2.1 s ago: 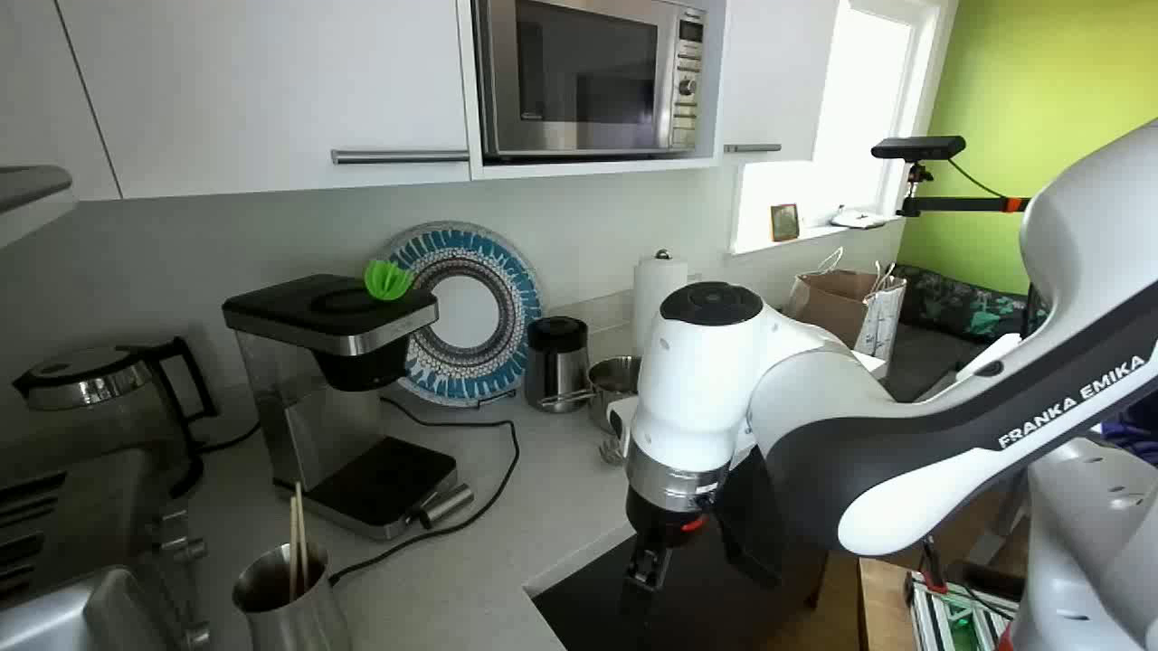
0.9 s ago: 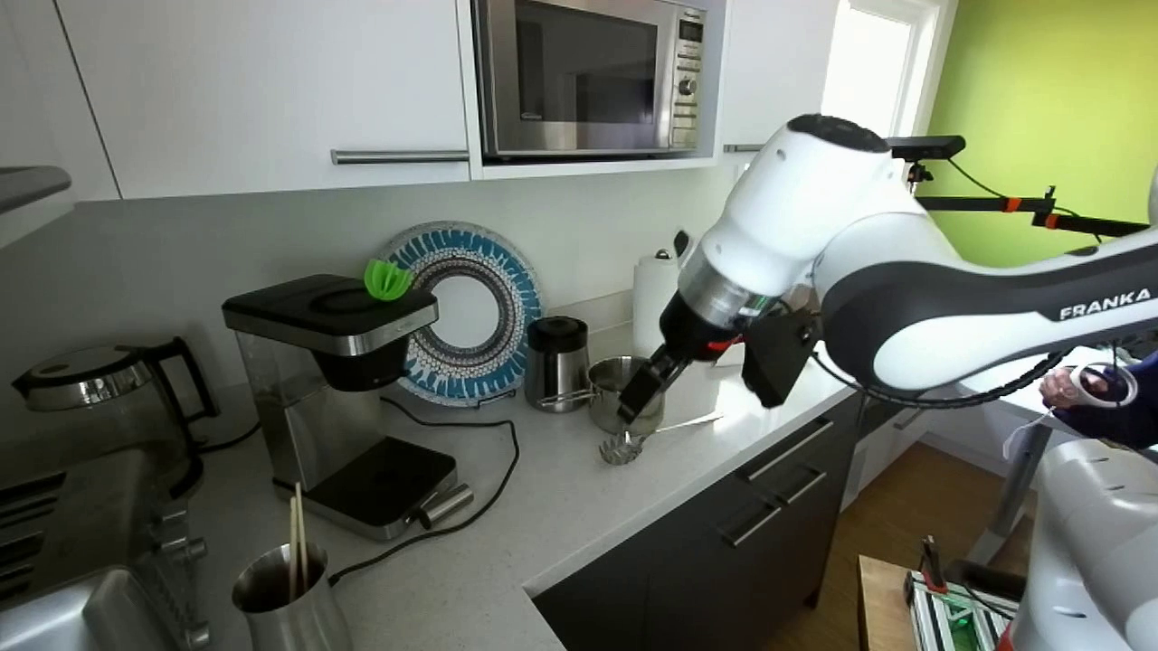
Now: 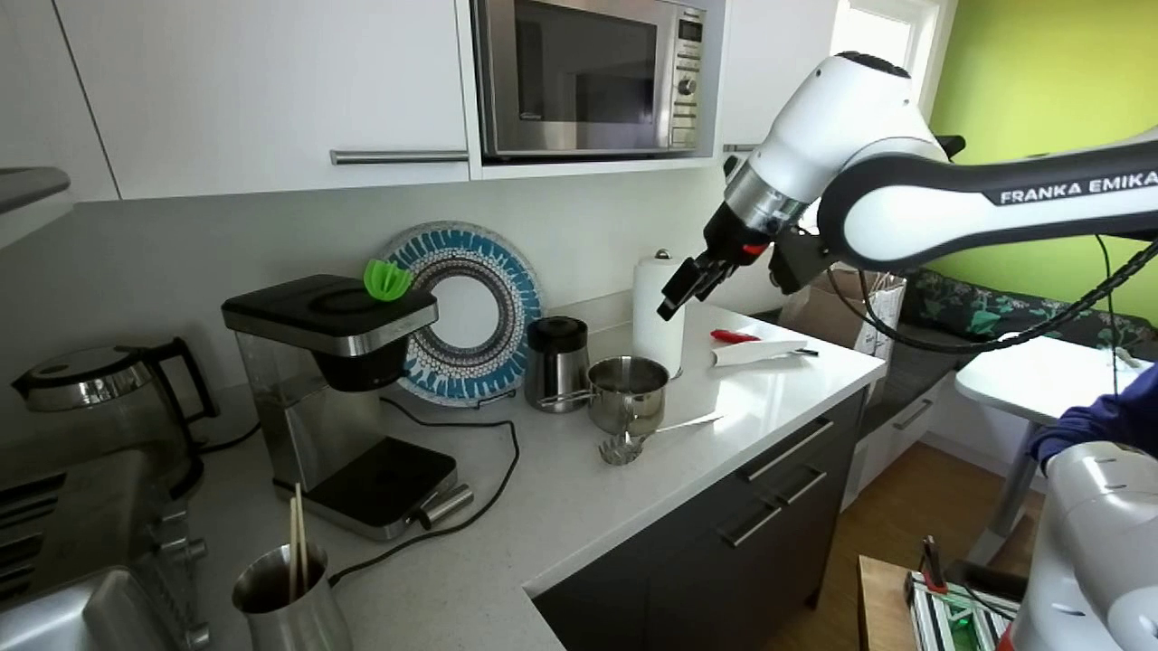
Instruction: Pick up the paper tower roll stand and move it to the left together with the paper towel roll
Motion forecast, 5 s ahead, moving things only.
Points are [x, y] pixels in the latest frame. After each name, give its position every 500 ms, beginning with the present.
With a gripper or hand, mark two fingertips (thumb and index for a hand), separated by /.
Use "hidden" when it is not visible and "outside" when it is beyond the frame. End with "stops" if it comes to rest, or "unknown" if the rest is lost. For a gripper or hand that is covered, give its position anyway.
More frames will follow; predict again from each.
human hand: outside outside outside [1039, 470]/[1037, 488] outside outside outside outside [1044, 439]/[1037, 454] [1038, 452]/[1029, 468] [1028, 448]/[1019, 465]
gripper: [695, 298]/[663, 317] [726, 261]/[700, 269] [728, 250]/[701, 255] [758, 248]/[741, 254] [747, 236]/[729, 245] [717, 219]/[698, 230] [714, 221]/[693, 231] [722, 239]/[704, 246] [706, 245]/[689, 250] [694, 243]/[678, 248] [687, 250]/[672, 255]

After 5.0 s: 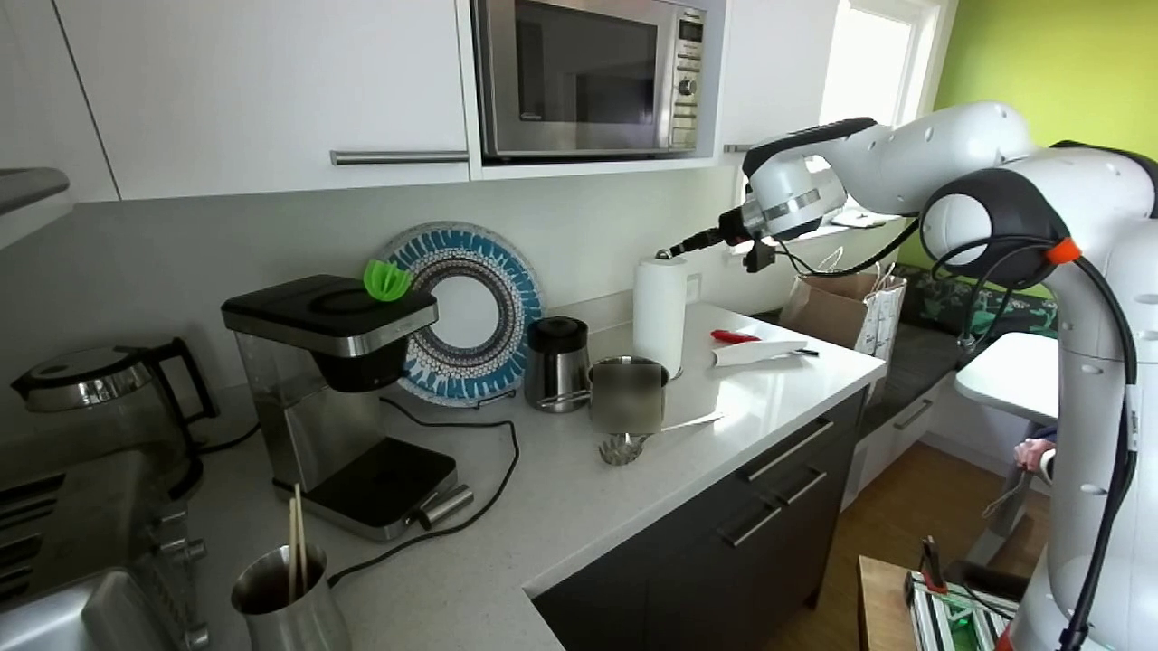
human hand: [1028, 448]/[1019, 465] [1024, 461]/[1015, 476] outside outside outside [1055, 430]/[1044, 447] outside outside outside outside outside
gripper: [687, 250]/[672, 255] [681, 257]/[669, 261] [662, 256]/[658, 259] [656, 255]/[656, 256] [662, 237]/[661, 237] [676, 246]/[671, 248] [690, 249]/[676, 250] [684, 249]/[669, 251] [680, 246]/[665, 252] [671, 249]/[655, 257] [653, 249]/[642, 256]

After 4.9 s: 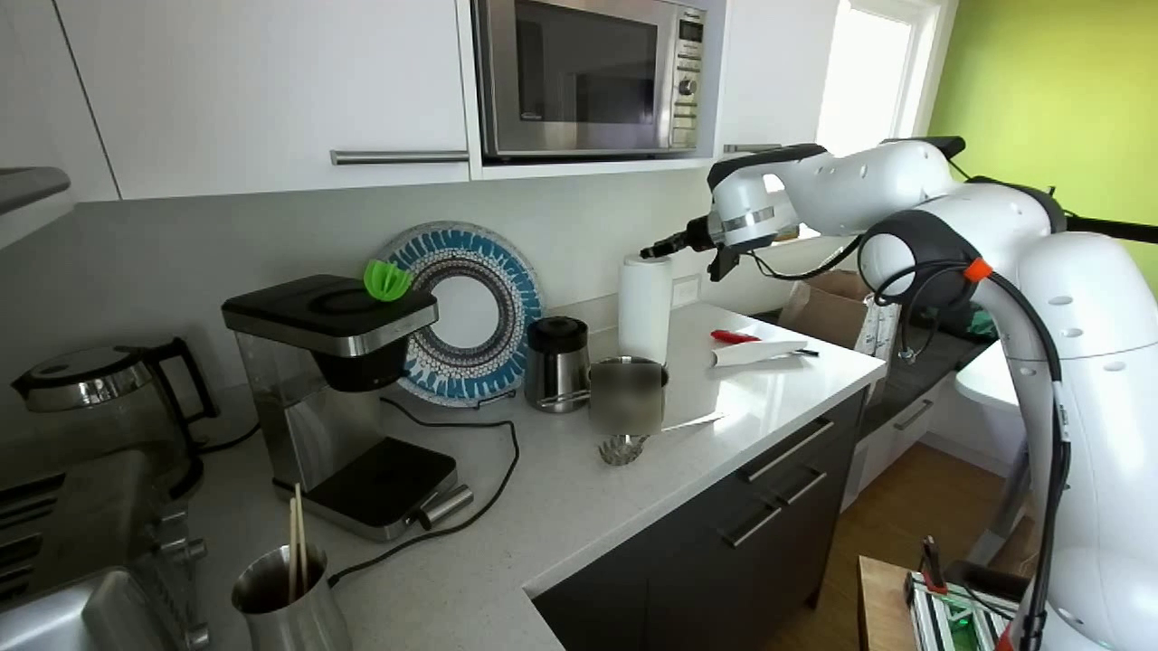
white paper towel roll on stand: [644, 313] [643, 311] [648, 315] [662, 320] [672, 310] [688, 306] [683, 302] [675, 309] [673, 313] [666, 330] [601, 397]
human hand: outside outside outside outside outside outside outside [1111, 376]/[1084, 391] [1064, 378]/[1036, 389] outside outside
gripper: [656, 249]/[643, 257] [644, 250]/[640, 253] [647, 252]/[645, 254] [664, 252]/[663, 254] [674, 235]/[672, 237] [692, 225]/[690, 227] [683, 209]/[682, 211] [663, 204]/[664, 206] [665, 205]/[666, 207] [652, 223]/[653, 225] [577, 282]/[581, 284]

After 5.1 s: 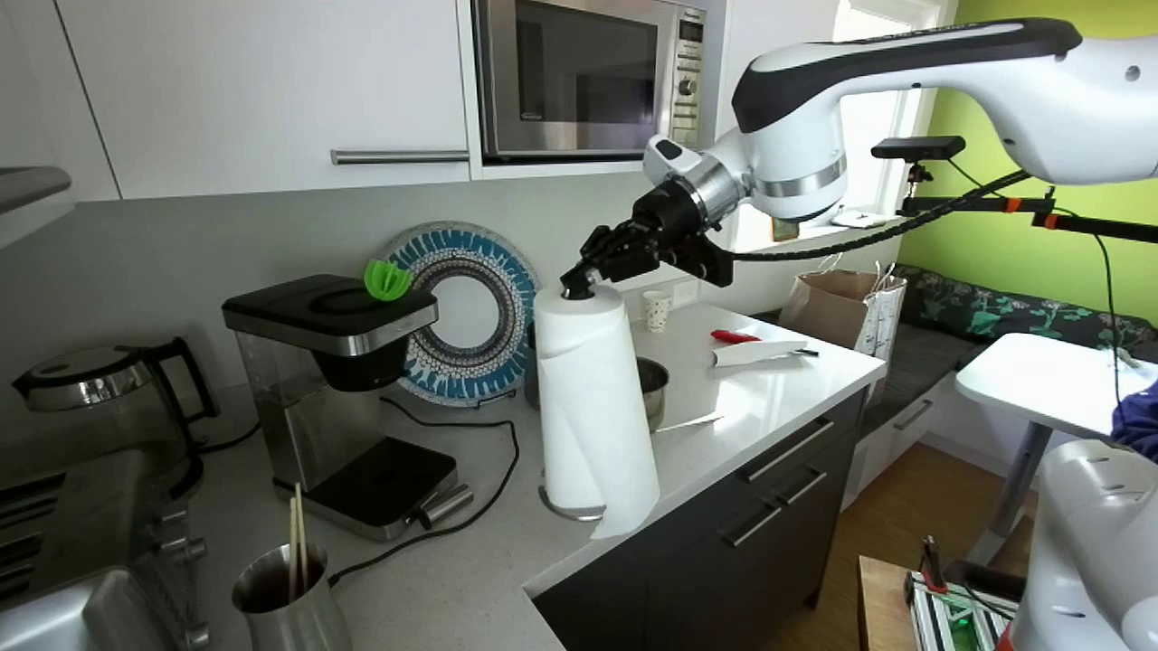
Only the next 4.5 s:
white paper towel roll on stand: [592, 407] [525, 498] [500, 545] [487, 572] [363, 603] [233, 612] [194, 620] [156, 629] [146, 620] [145, 618]
steel pitcher with chopsticks: [293, 602] [293, 602] [293, 602] [292, 602] [275, 606] hidden hidden [257, 600] stops
gripper: [567, 289]/[570, 292] [483, 358]/[491, 362] [470, 364]/[478, 368] [443, 434]/[451, 438] [302, 473]/[309, 481] [167, 488]/[175, 497] [63, 576]/[75, 584] [44, 603]/[65, 619] [1, 451]/[67, 509] [229, 356]/[284, 398]

